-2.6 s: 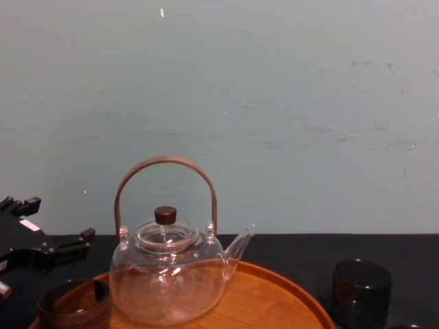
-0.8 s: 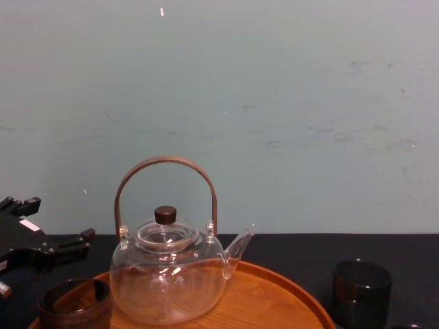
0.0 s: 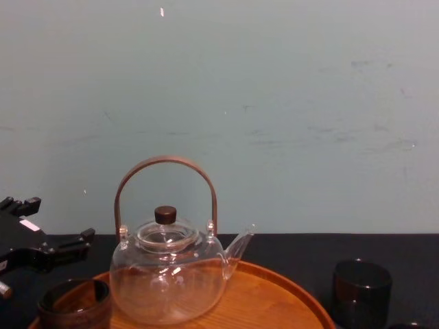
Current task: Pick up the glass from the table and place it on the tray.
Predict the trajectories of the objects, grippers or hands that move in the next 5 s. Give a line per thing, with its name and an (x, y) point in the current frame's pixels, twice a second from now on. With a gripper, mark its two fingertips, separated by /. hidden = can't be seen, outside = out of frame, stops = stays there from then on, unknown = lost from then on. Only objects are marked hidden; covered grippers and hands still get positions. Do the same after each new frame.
dark tinted glass: (412, 328) (412, 328) (412, 328) (413, 325) (401, 310) (364, 289) (316, 291) (284, 306) (274, 323) (270, 328) (267, 328)
right gripper: outside outside outside outside (386, 322)/(414, 288) (346, 308)/(375, 266) (298, 313)/(324, 267) (267, 327)/(293, 283) (257, 328)/(281, 304) (254, 328)/(277, 320) (251, 328)/(274, 327)

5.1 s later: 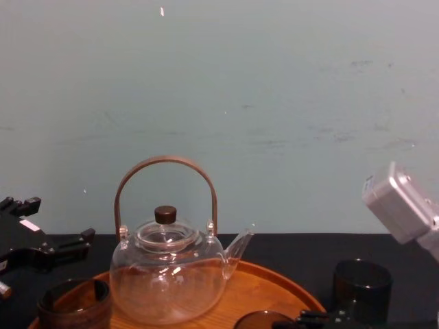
right gripper: (250, 328)/(274, 328) (246, 328)/(270, 328) (244, 328)/(271, 327) (253, 328)/(280, 325) (276, 328)/(300, 321) (322, 328)/(341, 317) (378, 328)/(393, 309) (397, 328)/(412, 323) (411, 317)/(431, 300) (399, 308)/(430, 281) (375, 306)/(409, 279)

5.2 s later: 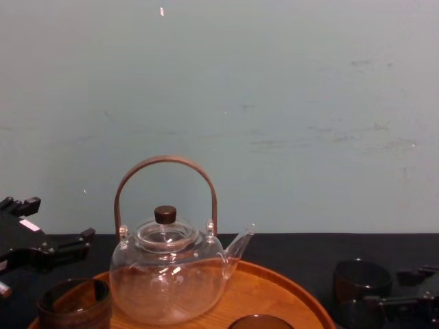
dark tinted glass: (361, 295) (361, 295) (361, 295) (361, 295) (362, 294) (364, 284) (361, 253) (339, 234) (301, 244) (277, 257) (267, 269)
right gripper: (366, 304)/(399, 278) (350, 300)/(384, 275) (341, 297)/(376, 273) (336, 298)/(371, 273) (336, 299)/(369, 274) (340, 287)/(371, 265) (340, 256)/(370, 234) (317, 237)/(347, 213) (277, 247)/(308, 222) (255, 262)/(285, 234) (245, 277)/(275, 247)

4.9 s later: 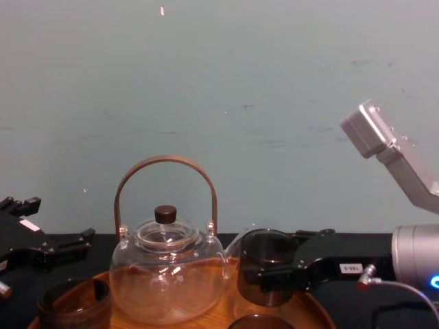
dark tinted glass: (268, 267) (263, 277) (263, 284) (263, 286) (264, 290) (264, 293) stops
right gripper: (246, 275)/(276, 245) (241, 286)/(272, 256) (241, 293)/(270, 262) (241, 297)/(270, 265) (241, 301)/(271, 268) (241, 303)/(271, 270) (240, 303)/(272, 269) (246, 304)/(278, 268) (284, 298)/(313, 261) (347, 277)/(376, 241) (381, 249)/(421, 222)

